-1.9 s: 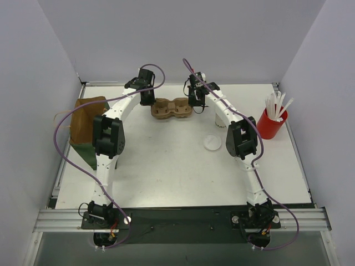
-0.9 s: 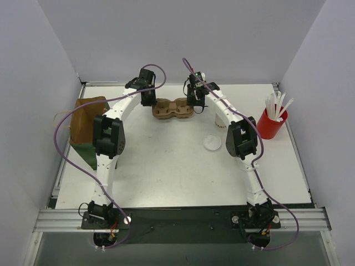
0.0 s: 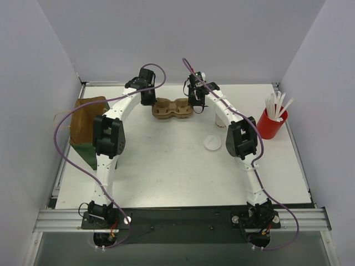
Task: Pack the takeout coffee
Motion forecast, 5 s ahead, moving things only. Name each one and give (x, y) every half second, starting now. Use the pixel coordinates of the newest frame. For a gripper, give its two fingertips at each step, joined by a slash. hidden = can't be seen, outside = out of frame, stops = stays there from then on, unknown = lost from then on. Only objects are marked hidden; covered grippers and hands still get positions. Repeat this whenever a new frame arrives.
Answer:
brown pulp cup carrier: (173, 108) (173, 108) (173, 108) (173, 107) (173, 104) (174, 102) (178, 122) (180, 153) (180, 157) stops
robot's left gripper: (152, 104)/(153, 104) (152, 104)/(153, 104) (152, 103)/(153, 103) (152, 103)/(153, 103) (153, 100)/(153, 100) (153, 100)/(154, 100) (155, 120)/(156, 120) (157, 150)/(159, 150) (155, 128)/(165, 128) (129, 111)/(140, 109) (120, 112)/(131, 109)
robot's right gripper: (190, 104)/(191, 104) (189, 104)/(192, 104) (188, 104)/(191, 105) (191, 105)/(191, 105) (191, 103)/(191, 103) (193, 96)/(193, 96) (200, 117)/(200, 117) (200, 137)/(207, 138) (189, 139)/(197, 140) (177, 154)/(186, 156) (176, 156)/(185, 158)

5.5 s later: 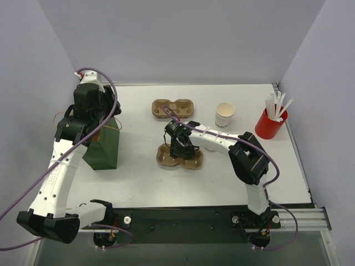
brown pulp cup carrier: (180, 157) (181, 153) (181, 149) (181, 145) (182, 145) (183, 145) (184, 140) (185, 134) (178, 129) (163, 125) (149, 134)
green paper bag: (97, 133) (97, 133) (97, 133) (97, 133) (97, 133) (98, 133) (104, 131) (111, 129) (119, 132) (126, 137) (129, 139)
robot's left gripper: (106, 106)/(118, 103) (75, 109)/(88, 104) (62, 108)/(73, 105) (65, 113)/(75, 111) (69, 119)/(78, 117) (72, 118)/(74, 117) (76, 118)/(76, 118) (100, 106)/(100, 106) (121, 113)/(121, 113) (126, 118)/(126, 118) (130, 121)/(130, 121)
robot's right gripper: (175, 158)/(184, 159) (178, 159)/(184, 158) (177, 147)/(183, 146) (178, 147)/(184, 146) (178, 147)/(184, 146) (179, 146)/(185, 146) (180, 145)/(186, 144) (181, 138)/(187, 137) (180, 119)/(185, 117) (162, 126)/(165, 122) (148, 138)/(150, 133)

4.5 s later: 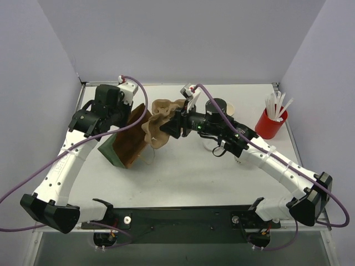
brown pulp cup carrier: (163, 125) (148, 135) (140, 140) (144, 141) (152, 141) (158, 144) stops
green paper bag: (126, 137) (129, 139) (132, 139) (139, 140) (151, 141) (157, 143) (160, 146) (160, 148) (159, 147) (158, 146) (158, 144)
robot's left gripper: (127, 118)/(127, 118) (130, 121)/(130, 121) (131, 122)/(131, 122) (133, 122)/(133, 122) (143, 122)/(143, 122) (151, 121)/(151, 121) (155, 123)/(155, 123) (151, 124)/(151, 124) (150, 123)/(150, 123) (148, 123)/(148, 123) (144, 119)/(144, 119)
robot's right gripper: (161, 126)/(164, 122) (148, 138)/(149, 133) (138, 141)/(139, 137) (143, 143)/(144, 138) (150, 139)/(152, 134) (160, 143)/(162, 138) (164, 145)/(166, 140) (163, 147)/(166, 142) (164, 147)/(167, 142) (165, 147)/(168, 142) (162, 146)/(165, 141)

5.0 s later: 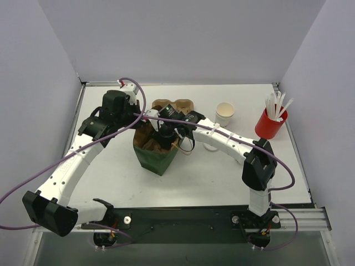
robot's right gripper: (162, 146)/(165, 141) (161, 144)/(163, 140) (161, 145)/(163, 140) (161, 145)/(163, 140) (161, 144)/(163, 140) (160, 145)/(165, 138) (160, 146)/(167, 135) (160, 146)/(168, 134) (160, 146)/(169, 133) (162, 146)/(171, 132) (161, 143)/(171, 130)

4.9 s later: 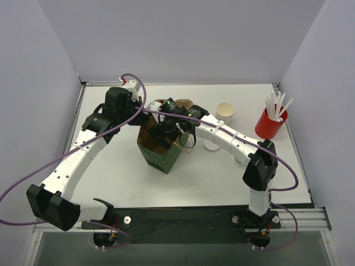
brown pulp cup carrier: (164, 147) (166, 147) (169, 147) (170, 146) (171, 146) (172, 146) (174, 147) (176, 147) (175, 146) (177, 146) (178, 147)
green paper bag: (163, 141) (164, 139) (166, 139) (167, 138) (168, 138) (170, 138) (172, 138) (174, 138) (172, 137) (174, 137) (176, 138)
robot's left gripper: (148, 116)/(148, 116) (149, 118)/(149, 118) (150, 120)/(150, 120) (149, 120)/(149, 120) (151, 120)/(151, 120) (161, 120)/(161, 120) (162, 122)/(162, 122) (158, 121)/(158, 121) (157, 115)/(157, 115) (158, 124)/(161, 124) (162, 118)/(164, 118)
robot's right gripper: (161, 144)/(171, 130) (157, 133)/(168, 121) (151, 107)/(165, 101) (182, 115)/(194, 115) (180, 128)/(186, 127) (193, 121)/(193, 121) (194, 123)/(194, 123) (188, 127)/(189, 127) (186, 118)/(187, 118) (181, 127)/(189, 127) (182, 122)/(189, 122)

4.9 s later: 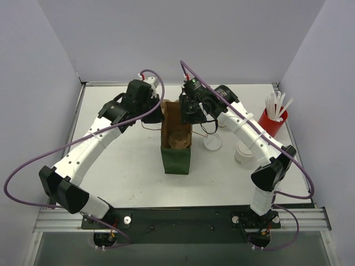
brown pulp cup carrier: (178, 147) (178, 147) (174, 142) (172, 140) (172, 143) stops
green paper bag: (176, 138) (175, 138) (171, 134) (169, 133) (169, 135) stops
robot's left gripper: (162, 118)/(164, 118) (159, 124)/(164, 125) (153, 122)/(153, 122) (145, 120)/(145, 120) (151, 122)/(156, 123) (150, 118)/(159, 120) (145, 109)/(156, 110) (149, 109)/(159, 110) stops
robot's right gripper: (182, 122)/(189, 122) (182, 125)/(187, 125) (190, 124)/(190, 124) (193, 122)/(193, 122) (181, 121)/(189, 120) (180, 112)/(191, 111) (214, 121)/(230, 123) (235, 142)/(252, 148) (239, 140)/(257, 148) (238, 143)/(256, 150) (239, 145)/(254, 151)

